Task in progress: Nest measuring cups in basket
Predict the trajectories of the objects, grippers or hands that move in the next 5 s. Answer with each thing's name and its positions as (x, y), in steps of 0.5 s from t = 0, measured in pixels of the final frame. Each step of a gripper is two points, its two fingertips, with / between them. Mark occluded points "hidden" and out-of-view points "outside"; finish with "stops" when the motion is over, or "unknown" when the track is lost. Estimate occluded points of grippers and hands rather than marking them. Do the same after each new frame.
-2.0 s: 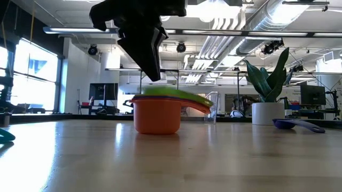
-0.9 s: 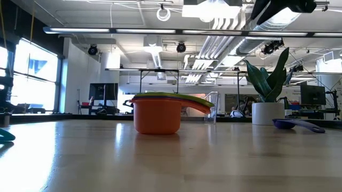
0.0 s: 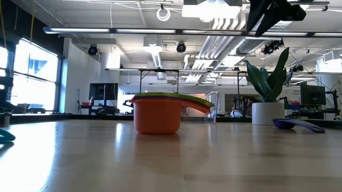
teal measuring cup: (3, 135) (3, 135) (3, 135) (3, 135) (3, 135) (3, 134) (3, 133) (3, 132) (6, 100) (65, 53) (119, 45)
robot's left gripper: outside (28, 7)/(33, 2) outside outside outside outside outside outside outside (48, 55)/(48, 54) (123, 57)/(123, 57)
robot's right gripper: (247, 32)/(255, 37) (249, 31)/(257, 37) (252, 30)/(258, 36) (252, 30)/(257, 36) (252, 30)/(257, 36) (252, 31)/(257, 37) (252, 31)/(257, 37) (252, 31)/(257, 37) (252, 31)/(257, 37) (248, 28)/(252, 34) (238, 25)/(245, 32)

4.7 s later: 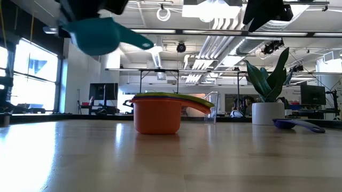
teal measuring cup: (103, 36) (130, 50) (149, 49) (166, 44) (166, 73) (165, 78) (166, 87) (166, 95) (167, 100) stops
robot's left gripper: (95, 50)/(95, 50) (130, 62)/(130, 62) (145, 49)/(145, 49) (163, 53)/(163, 53) (164, 78)/(164, 78) (162, 85)/(161, 85) (162, 85)/(161, 84) (153, 78)/(153, 77) (149, 40)/(148, 38) (148, 34)/(148, 32) (148, 37)/(148, 36)
robot's right gripper: (244, 25)/(249, 32) (237, 26)/(244, 32) (235, 26)/(243, 32) (235, 26)/(242, 32) (235, 27)/(243, 33) (235, 27)/(243, 33) (235, 27)/(243, 33) (247, 37)/(257, 41) (266, 64)/(277, 64) (264, 83)/(272, 82) (272, 108)/(279, 107)

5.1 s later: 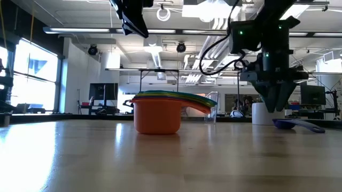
small indigo measuring cup: (293, 125) (295, 125) (297, 124) (252, 96) (207, 53) (181, 50) (175, 61) (170, 74) (171, 80) (173, 86) (172, 90)
robot's left gripper: (148, 37)/(148, 36) (148, 39)/(148, 37) (146, 41)/(147, 40) (129, 47)/(130, 46) (112, 48)/(112, 47) (98, 42)/(97, 41) (94, 27)/(93, 25) stops
robot's right gripper: (271, 113)/(278, 112) (281, 127)/(287, 126) (279, 124)/(280, 124) (240, 95)/(240, 95) (199, 51)/(199, 51) (174, 47)/(174, 47) (168, 59)/(168, 59) (164, 72)/(163, 72) (166, 73)/(165, 73) stops

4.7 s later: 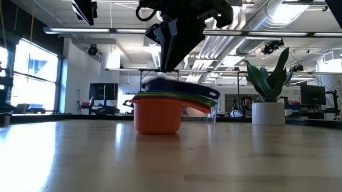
small indigo measuring cup: (173, 88) (172, 92) (170, 96) stops
robot's left gripper: (93, 25)/(92, 23) (91, 22)/(90, 20) (82, 3)/(82, 1) outside outside outside (67, 9)/(64, 5) (65, 20)/(62, 17) (67, 48)/(65, 46) (69, 55)/(66, 54) (69, 55)/(66, 54)
robot's right gripper: (167, 71)/(164, 72) (167, 68)/(165, 69) (196, 90)/(194, 92) (196, 98)/(195, 99) (187, 74)/(187, 77) (169, 51)/(172, 55) (172, 46)/(175, 51) (169, 41)/(172, 47) (167, 40)/(171, 46) (179, 49)/(182, 53) (185, 60)/(185, 63)

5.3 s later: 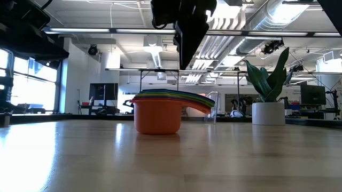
large orange measuring cup: (162, 115) (162, 115) (162, 115) (162, 115) (161, 115) (161, 115) (164, 114) (166, 113) (169, 113) (173, 114) (170, 109)
purple measuring cup: (163, 109) (163, 109) (163, 109) (163, 109) (163, 109) (162, 109) (165, 109) (167, 109) (170, 109) (174, 110) (172, 105)
lime green measuring cup: (165, 105) (165, 105) (165, 105) (165, 105) (165, 105) (165, 105) (167, 105) (169, 106) (172, 106) (175, 107) (173, 102)
teal measuring cup: (167, 101) (167, 101) (167, 101) (167, 101) (166, 101) (166, 101) (168, 102) (171, 103) (173, 104) (176, 104) (174, 99)
small indigo measuring cup: (168, 98) (168, 98) (168, 98) (168, 98) (168, 98) (167, 98) (170, 99) (172, 100) (174, 101) (177, 102) (175, 97)
robot's right gripper: (185, 66)/(183, 69) (191, 72)/(185, 77) (193, 75)/(183, 81) (191, 91)/(182, 96) (190, 108)/(182, 109) (189, 110)/(184, 110) (186, 110)/(185, 110) (184, 111)/(186, 111) (186, 111)/(190, 112) (188, 112)/(193, 111) (186, 106)/(190, 105)

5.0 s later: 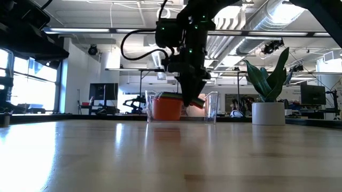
large orange measuring cup: (170, 109) (170, 99) (172, 82) (179, 92) (182, 102) (184, 113) stops
purple measuring cup: (172, 105) (171, 96) (173, 79) (180, 89) (182, 99) (184, 110) stops
lime green measuring cup: (173, 102) (172, 92) (174, 76) (181, 87) (183, 97) (185, 108) stops
teal measuring cup: (174, 99) (173, 90) (175, 74) (182, 85) (184, 95) (186, 106) stops
small indigo measuring cup: (175, 97) (174, 88) (176, 72) (183, 84) (185, 94) (186, 104) stops
robot's right gripper: (186, 106)/(190, 105) (184, 96)/(188, 96) (186, 78)/(189, 78) (193, 92)/(195, 92) (197, 105)/(198, 104) (197, 110)/(198, 109) (193, 99)/(196, 99) (168, 54)/(176, 60) (204, 38)/(208, 49) (247, 43)/(244, 54) (265, 52)/(257, 63)

